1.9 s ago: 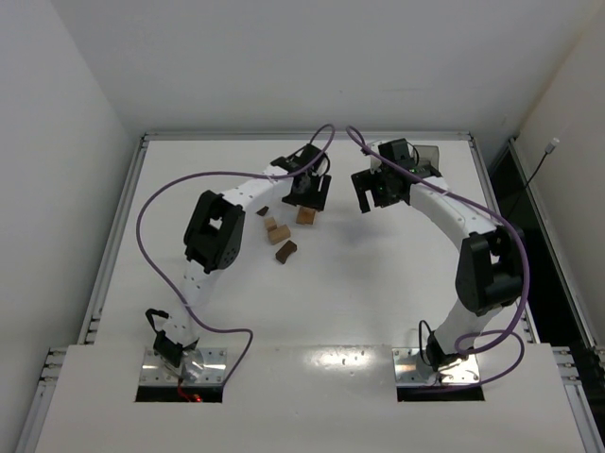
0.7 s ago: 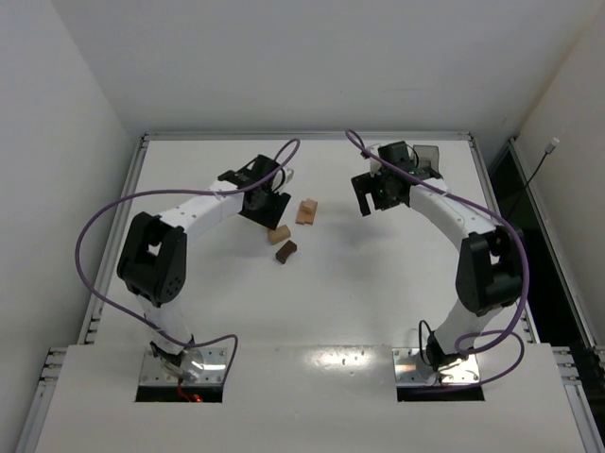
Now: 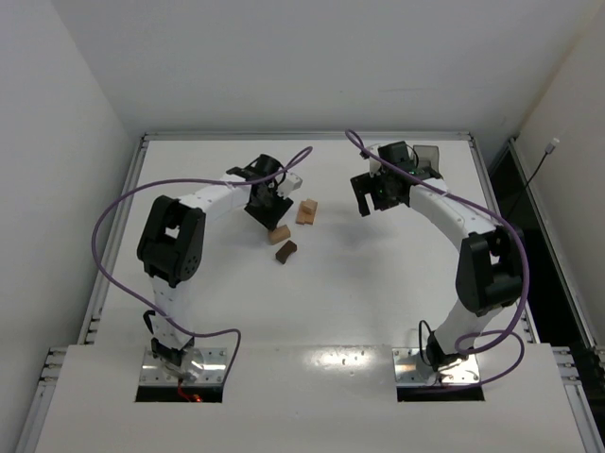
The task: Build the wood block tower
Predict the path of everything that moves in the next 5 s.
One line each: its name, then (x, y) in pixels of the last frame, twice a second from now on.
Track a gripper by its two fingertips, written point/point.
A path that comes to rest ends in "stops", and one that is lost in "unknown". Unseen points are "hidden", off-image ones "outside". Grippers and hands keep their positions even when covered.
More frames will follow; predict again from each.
small light wood cube: hidden hidden hidden (268, 222) (265, 222) (271, 213) (287, 200) (297, 213) (302, 216) stops
robot's left gripper: (265, 222)/(274, 229) (266, 220)/(274, 227) (264, 223)/(270, 227) (264, 217)/(275, 226) (268, 218)/(273, 222) (266, 207)/(272, 210) (292, 198)/(299, 200) (300, 211)/(307, 213) (304, 215)/(310, 217) stops

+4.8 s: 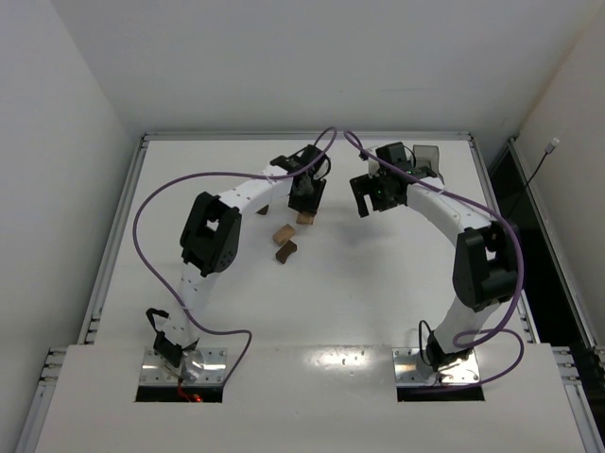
robot's left gripper: (308, 214)/(314, 216) (307, 215)/(313, 216) (305, 212)/(311, 214) (306, 210)/(312, 212) (303, 209)/(315, 212) (296, 216)/(311, 220) (280, 212)/(297, 217) (280, 228)/(294, 236) (280, 229)/(292, 236) (278, 231)/(289, 238) (278, 234)/(288, 239)

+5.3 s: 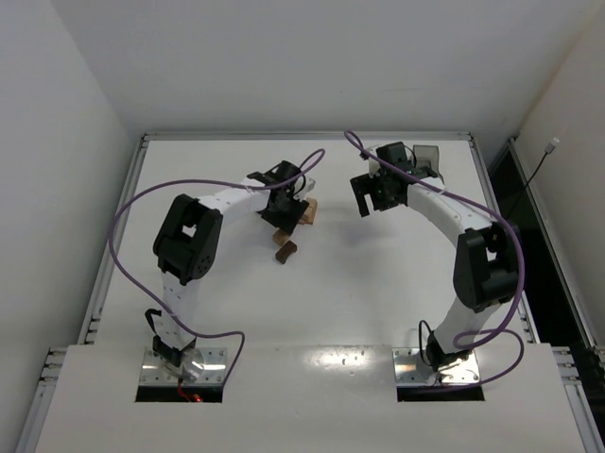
light wood rectangular block: (283, 235) (282, 235) (282, 235) (281, 234) (279, 233) (280, 212) (294, 200) (303, 195) (303, 199) stops
robot's left gripper: (281, 228)/(291, 234) (283, 229)/(290, 233) (281, 232)/(289, 237) (279, 233)/(287, 238) (280, 232)/(286, 235) (280, 210)/(287, 212) (297, 186)/(304, 188) (303, 198)/(309, 200) (305, 201)/(312, 203) stops

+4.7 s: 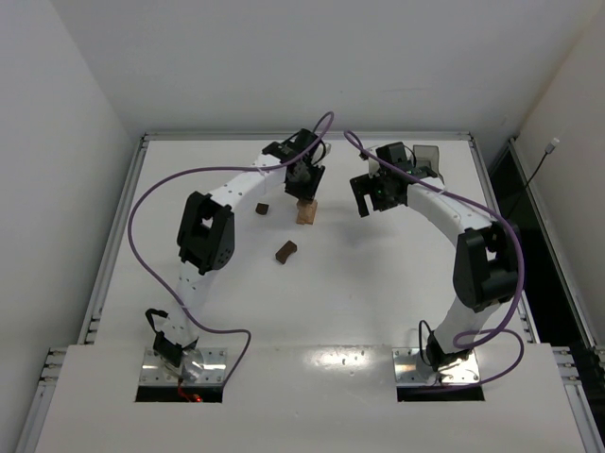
robot's left gripper: (307, 200)/(313, 202) (308, 202)/(314, 204) (309, 202)/(315, 204) (309, 202)/(315, 204) (308, 202)/(314, 204) (307, 201)/(313, 203) (307, 201)/(313, 203) (306, 201)/(315, 204) (304, 199)/(316, 203) (306, 200)/(319, 205) (293, 190)/(309, 196)

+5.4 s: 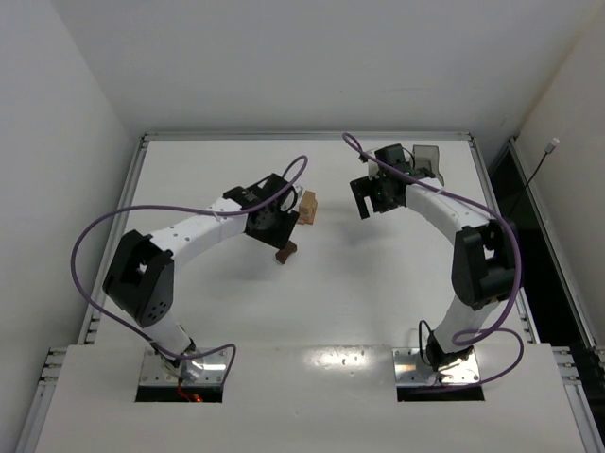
dark brown arch block: (285, 251) (285, 251) (285, 251) (285, 251) (286, 251) (299, 217) (311, 183) (285, 192) (262, 211) (270, 211) (271, 214)
robot's left gripper: (270, 241)/(283, 248) (277, 255)/(289, 261) (283, 247)/(296, 254) (284, 250)/(295, 256) (286, 254)/(292, 257) (289, 237)/(295, 240) (311, 184)/(318, 186) (281, 190)/(288, 192) (263, 215)/(270, 217) (272, 212)/(278, 213) (271, 214)/(282, 216)

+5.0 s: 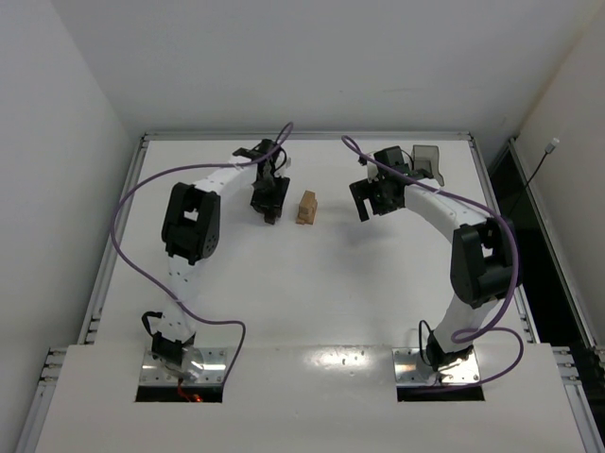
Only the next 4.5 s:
dark brown arch block: (271, 214) (271, 214) hidden hidden (271, 214) (271, 214) (269, 214) (274, 185) (293, 177) (302, 187)
robot's left gripper: (271, 214)/(281, 216) (264, 221)/(278, 224) (263, 220)/(275, 222) (266, 218)/(278, 221) (270, 211)/(281, 214) (271, 214)/(278, 216) (270, 215)/(276, 216) (272, 177)/(279, 177) (293, 175)/(301, 176) (303, 189)/(311, 190)

